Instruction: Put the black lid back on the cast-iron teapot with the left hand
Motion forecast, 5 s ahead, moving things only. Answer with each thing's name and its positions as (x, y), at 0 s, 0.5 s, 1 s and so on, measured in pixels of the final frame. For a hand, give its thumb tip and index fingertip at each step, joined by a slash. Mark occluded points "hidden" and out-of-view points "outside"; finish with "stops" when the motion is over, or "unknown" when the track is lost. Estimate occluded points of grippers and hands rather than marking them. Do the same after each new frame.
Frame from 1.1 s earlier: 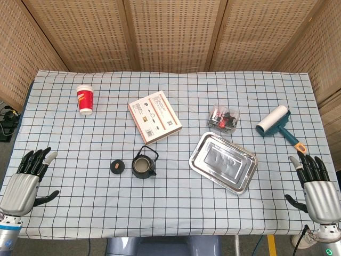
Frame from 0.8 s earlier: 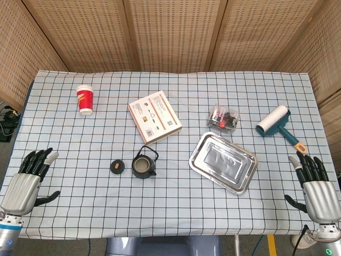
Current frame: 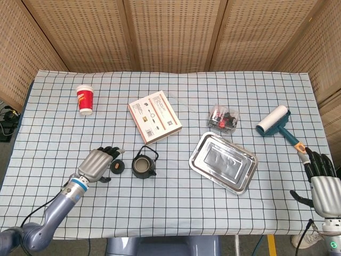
black teapot lid: (117, 167) (117, 167) (117, 167) (116, 166) (121, 164) (133, 164) (139, 165) stops
left robot hand: (110, 179)/(125, 151) (119, 178)/(132, 158) (119, 174)/(128, 159) (118, 173)/(125, 158) (122, 171)/(129, 155) (133, 172)/(141, 156) (137, 172)/(148, 156) (137, 171)/(151, 146) (127, 162)/(141, 134) (127, 170)/(144, 155) (133, 177)/(150, 163)

